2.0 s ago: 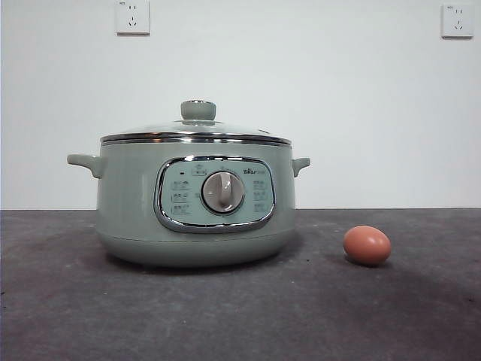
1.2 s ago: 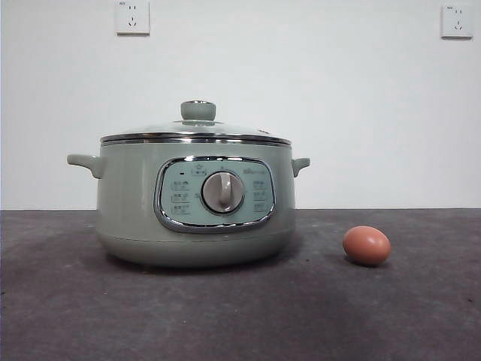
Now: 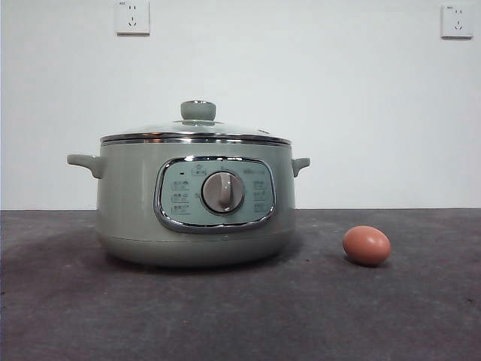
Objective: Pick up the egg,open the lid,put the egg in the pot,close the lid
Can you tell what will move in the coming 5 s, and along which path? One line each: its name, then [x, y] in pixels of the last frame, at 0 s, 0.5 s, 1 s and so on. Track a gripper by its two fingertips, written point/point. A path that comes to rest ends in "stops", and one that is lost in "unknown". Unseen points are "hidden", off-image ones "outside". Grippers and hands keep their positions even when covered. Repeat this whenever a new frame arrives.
glass pot lid with green knob: [196, 128] [196, 128] [196, 128] [196, 128] [196, 128] [195, 127] [185, 72] hidden hidden hidden hidden
brown egg: [367, 245] [367, 245] [367, 245] [367, 245] [367, 245] [367, 245] [367, 245] [367, 245] [369, 245] [376, 246] [337, 130]
left gripper: outside [100, 12]/[133, 2] [175, 104]/[218, 91] [180, 119]/[223, 109] [184, 116]/[215, 111] [185, 115]/[213, 110] [170, 45]/[204, 43] outside outside outside outside
right gripper: outside outside outside outside outside outside outside [374, 136]/[438, 160] [338, 230]/[399, 233] [353, 244]/[398, 243] [320, 131]/[355, 133]

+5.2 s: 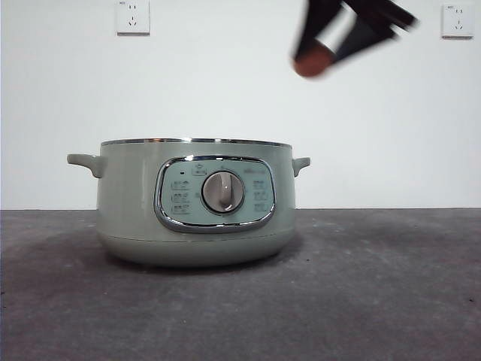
glass pot lid with green knob: hidden hidden hidden hidden hidden hidden [185, 86] [192, 122] [190, 123] [197, 127] [198, 128]
brown egg: [313, 60] [214, 69] hidden hidden hidden hidden hidden hidden hidden hidden hidden
left gripper: outside outside outside outside outside outside [174, 56]/[207, 55] [183, 103]/[213, 101] [182, 107]/[210, 104] [188, 114]/[215, 110] [186, 118]/[216, 114]
right gripper: [296, 60]/[330, 65] [194, 104]/[225, 112] [188, 179]/[223, 182] [188, 143]/[233, 150] [188, 71]/[238, 83] outside outside outside outside outside outside

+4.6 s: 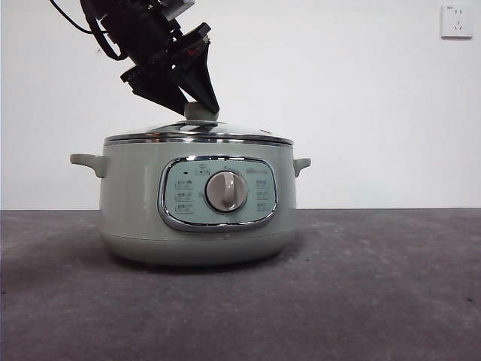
left gripper: [189, 117]/[217, 114] [185, 119]/[215, 114] [180, 103]/[211, 95] [177, 75]/[207, 62] outside outside outside outside outside outside outside

